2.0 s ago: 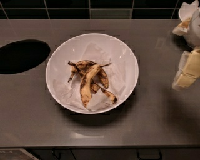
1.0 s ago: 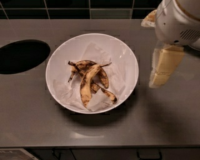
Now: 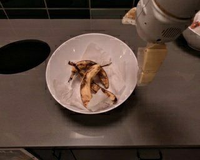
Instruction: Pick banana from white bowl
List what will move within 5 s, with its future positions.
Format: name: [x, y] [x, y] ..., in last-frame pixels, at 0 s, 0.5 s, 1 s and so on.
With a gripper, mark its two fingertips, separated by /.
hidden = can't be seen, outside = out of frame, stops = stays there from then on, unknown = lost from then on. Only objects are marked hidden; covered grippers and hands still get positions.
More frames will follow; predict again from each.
robot gripper: [123, 22]/[141, 85] [108, 27]/[132, 84] [102, 29]/[128, 84] [95, 27]/[123, 81] [79, 29]/[116, 78] [77, 33]/[115, 77] [73, 34]/[111, 78] [71, 39]/[106, 80] [76, 47]/[104, 84] [80, 55]/[103, 87] [80, 57]/[102, 86]

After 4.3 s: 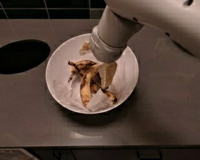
robot gripper: [81, 54]/[103, 88] [80, 57]/[102, 87] [79, 59]/[101, 85] [78, 61]/[99, 85] [76, 62]/[98, 84] [75, 64]/[96, 84] [74, 65]/[96, 85] [76, 68]/[97, 88] [76, 70]/[96, 89] [75, 72]/[95, 89] [75, 73]/[95, 90]

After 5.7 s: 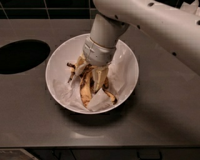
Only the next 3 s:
spotted yellow banana: [88, 82] [89, 83] [91, 84] [88, 86] [88, 85] [90, 84] [93, 82]
robot gripper: [76, 75]/[95, 91] [78, 76]/[95, 92] [83, 81]/[95, 91] [82, 80]/[92, 88] [83, 80]/[92, 88] [84, 78]/[94, 87] [87, 74]/[97, 86]

